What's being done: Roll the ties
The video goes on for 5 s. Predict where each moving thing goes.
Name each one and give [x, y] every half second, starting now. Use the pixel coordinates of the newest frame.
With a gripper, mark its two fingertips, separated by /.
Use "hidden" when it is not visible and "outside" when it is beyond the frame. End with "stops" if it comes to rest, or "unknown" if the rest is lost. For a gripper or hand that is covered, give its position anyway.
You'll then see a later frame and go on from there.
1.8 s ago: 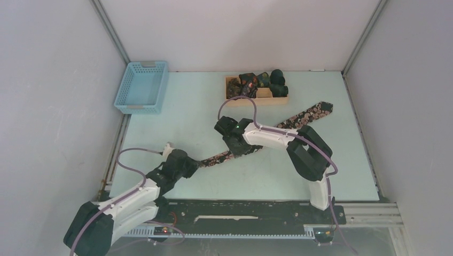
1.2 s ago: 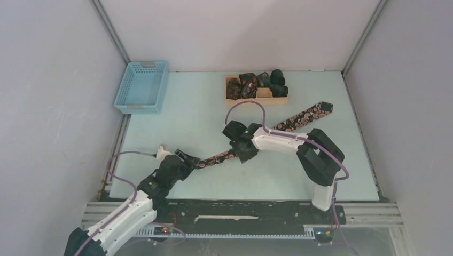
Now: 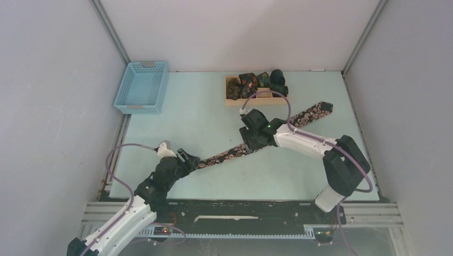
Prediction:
dark floral tie: [268, 135] [268, 135] [267, 135] [265, 136] [262, 137] [260, 138] stops
robot's left gripper: [189, 164]/[198, 158] [191, 167]/[197, 164] [197, 165]/[197, 165] [193, 166]/[193, 166] [188, 167]/[188, 167] stops
robot's right gripper: [249, 149]/[257, 145] [245, 153]/[254, 149] [246, 156]/[254, 152] [234, 158]/[241, 155] [221, 166]/[228, 162] [209, 167]/[211, 165] [199, 169]/[199, 169] [199, 171]/[199, 171] [199, 170]/[199, 170] [198, 169]/[198, 169] [195, 162]/[195, 162]

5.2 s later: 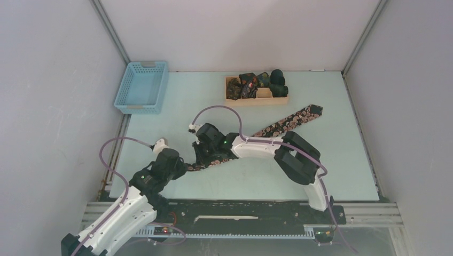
robot's left gripper: [186, 166]/[186, 166] [186, 166]/[186, 166] [189, 163]/[189, 163] [194, 162]/[194, 162] [199, 162]/[199, 162] [202, 160]/[207, 157] [202, 163]/[203, 163] stops
robot's right gripper: [197, 165]/[197, 165] [195, 168]/[195, 168] [196, 168]/[196, 168] [209, 150]/[209, 150] [212, 152]/[212, 152] [213, 152]/[213, 152] [210, 154]/[210, 154] [207, 165]/[207, 165] [207, 167]/[207, 167] [205, 160]/[205, 160] [207, 164]/[207, 164]

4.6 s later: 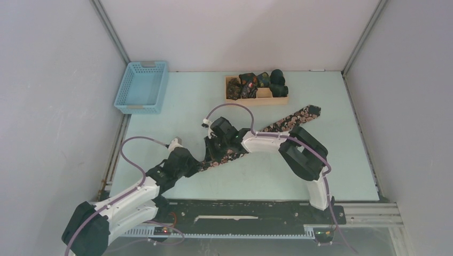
dark floral tie: [258, 139] [258, 139] [258, 139] [258, 139] [258, 139] [257, 140] [252, 141] [249, 141] stops
robot's left gripper: [202, 164]/[202, 164] [198, 165]/[204, 161] [195, 167]/[200, 163] [196, 169]/[199, 165] [199, 167]/[199, 167] [196, 164]/[196, 164] [191, 167]/[191, 167] [190, 167]/[190, 167] [190, 167]/[190, 167] [190, 167]/[190, 167] [194, 167]/[194, 167]
robot's right gripper: [205, 161]/[205, 161] [207, 164]/[207, 164] [207, 164]/[207, 164] [207, 164]/[207, 164] [207, 164]/[207, 164] [204, 163]/[204, 163] [198, 167]/[198, 167] [197, 170]/[197, 170] [194, 171]/[194, 171] stops

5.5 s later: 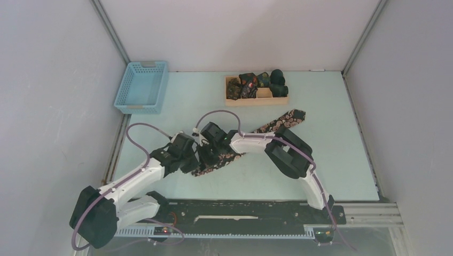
robot's left gripper: [199, 166]/[199, 166] [202, 167]/[202, 167] [201, 167]/[208, 164] [197, 167]/[206, 163] [195, 167]/[203, 163] [188, 167]/[197, 162] [184, 170]/[193, 166] [187, 171]/[195, 167] [191, 171]/[199, 167] [196, 170]/[201, 166] [199, 167]/[199, 167]
robot's right gripper: [200, 171]/[200, 171] [207, 164]/[207, 164] [208, 162]/[208, 162] [205, 164]/[205, 164] [202, 166]/[206, 165] [201, 167]/[204, 166] [197, 167]/[197, 167] [202, 167]/[202, 167] stops

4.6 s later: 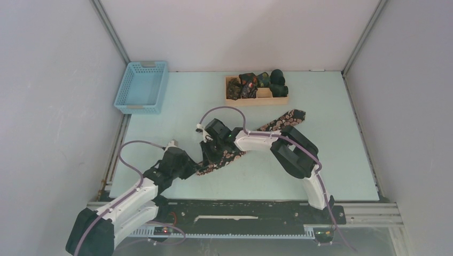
dark floral tie: [248, 143] [247, 143] [240, 144] [238, 145] [237, 146] [235, 147] [231, 148] stops
robot's left gripper: [198, 169]/[200, 167] [197, 165]/[197, 165] [188, 164]/[188, 164] [185, 166]/[185, 166] [188, 166]/[188, 166] [191, 166]/[191, 166] [183, 168]/[183, 168] [183, 168]/[183, 168] [189, 169]/[189, 169] [192, 168]/[198, 169] [189, 163]/[199, 163]
robot's right gripper: [204, 167]/[204, 167] [201, 166]/[201, 166] [191, 162]/[191, 162] [190, 168]/[190, 168] [191, 169]/[191, 169] [199, 170]/[199, 170] [219, 148]/[219, 148] [231, 143]/[231, 143] [234, 141]/[234, 141] [232, 143]/[232, 143] [222, 150]/[222, 150]

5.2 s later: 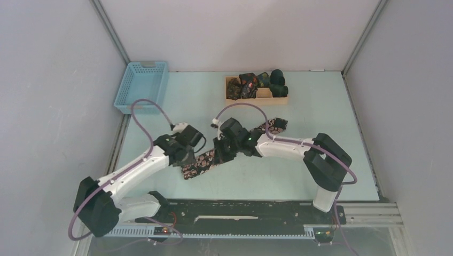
robot's left gripper: [181, 162]/[189, 160] [176, 157]/[182, 155] [181, 156]/[185, 155] [184, 163]/[187, 162] [185, 163]/[188, 163] [186, 163]/[188, 162] [182, 155]/[188, 153] [165, 151]/[177, 145] [173, 167]/[182, 161] [177, 169]/[186, 163] [182, 171]/[190, 166]
robot's right gripper: [213, 164]/[213, 164] [199, 187]/[199, 187] [191, 184]/[191, 184] [188, 179]/[188, 179] [187, 175]/[187, 175] [187, 173]/[187, 173] [195, 178]/[195, 178] [195, 167]/[195, 167] [189, 162]/[189, 162] [195, 165]/[195, 165] [198, 166]/[198, 166]

